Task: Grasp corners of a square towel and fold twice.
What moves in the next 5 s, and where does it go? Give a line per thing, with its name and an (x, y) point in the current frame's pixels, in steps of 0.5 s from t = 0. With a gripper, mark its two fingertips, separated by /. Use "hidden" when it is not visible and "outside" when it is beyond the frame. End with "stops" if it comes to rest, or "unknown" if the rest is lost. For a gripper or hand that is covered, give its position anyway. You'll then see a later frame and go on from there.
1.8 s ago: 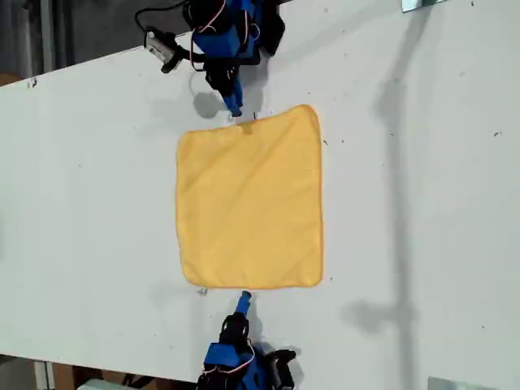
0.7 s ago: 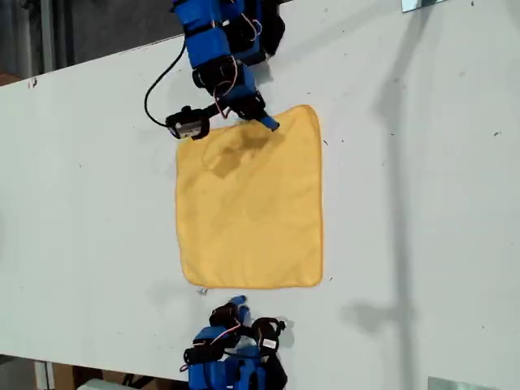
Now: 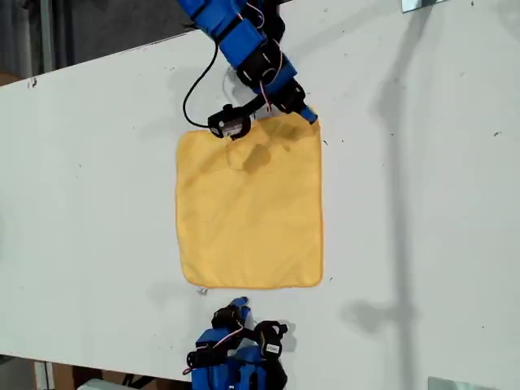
yellow towel: (252, 202) (251, 202) (250, 203) (250, 203) (251, 201) (251, 201) (251, 201) (251, 201) (250, 202) (236, 204) (209, 209)
left gripper: (314, 120)/(310, 117) (312, 132)/(309, 127) (308, 130)/(306, 125) (303, 128)/(302, 123) (302, 128)/(301, 123) (302, 128)/(301, 123) (303, 127)/(302, 122) (303, 127)/(302, 122) (296, 127)/(295, 122) (255, 132)/(256, 127) (192, 140)/(194, 135)
right gripper: (246, 298)/(249, 309) (244, 297)/(247, 306) (269, 288)/(272, 296) (296, 279)/(298, 285) (309, 263)/(311, 269) (309, 262)/(311, 268) (312, 259)/(314, 265) (316, 256)/(317, 261) (307, 260)/(309, 265) (262, 267)/(263, 272) (193, 274)/(194, 279)

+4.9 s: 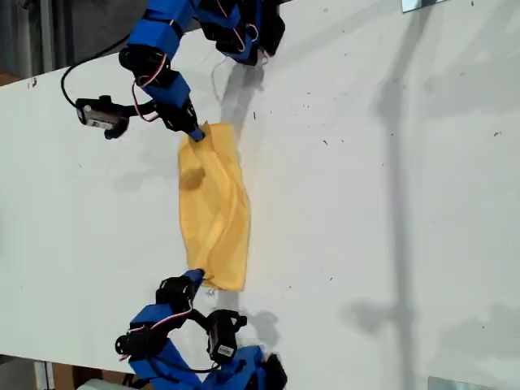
yellow towel: (214, 207) (194, 212) (177, 216) (189, 212) (190, 213) (190, 213) (191, 213) (191, 213) (190, 202) (183, 165) (175, 138)
left gripper: (200, 138)/(201, 133) (171, 144)/(171, 139) (149, 148)/(149, 143) (174, 145)/(175, 141) (190, 149)/(188, 143) (184, 150)/(181, 135) (178, 151)/(175, 127) (176, 153)/(173, 122) (187, 146)/(183, 121) (178, 105)/(176, 94) (159, 87)/(157, 74)
right gripper: (201, 271)/(201, 276) (171, 282)/(172, 287) (150, 291)/(152, 295) (186, 285)/(187, 289) (191, 286)/(193, 291) (186, 291)/(189, 301) (181, 296)/(186, 311) (180, 302)/(187, 320) (196, 307)/(204, 321) (206, 303)/(216, 314) (211, 300)/(221, 311)

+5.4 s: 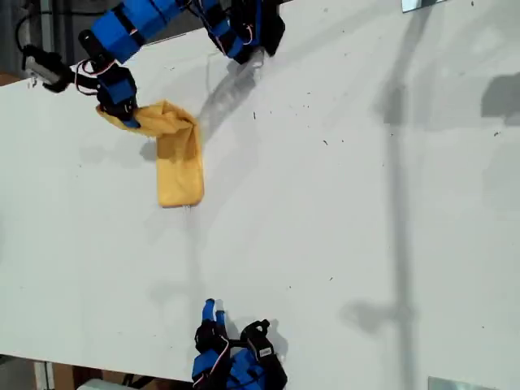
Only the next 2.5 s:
yellow towel: (170, 146) (179, 166) stops
left gripper: (138, 126)/(135, 115) (174, 183)/(169, 174) (180, 203)/(174, 180) (159, 185)/(156, 157) (202, 129)/(199, 105) (222, 110)/(223, 99)
right gripper: (210, 300)/(220, 311) (210, 300)/(220, 311) (210, 300)/(220, 311) (210, 300)/(220, 311) (215, 298)/(224, 310) (224, 296)/(230, 307)

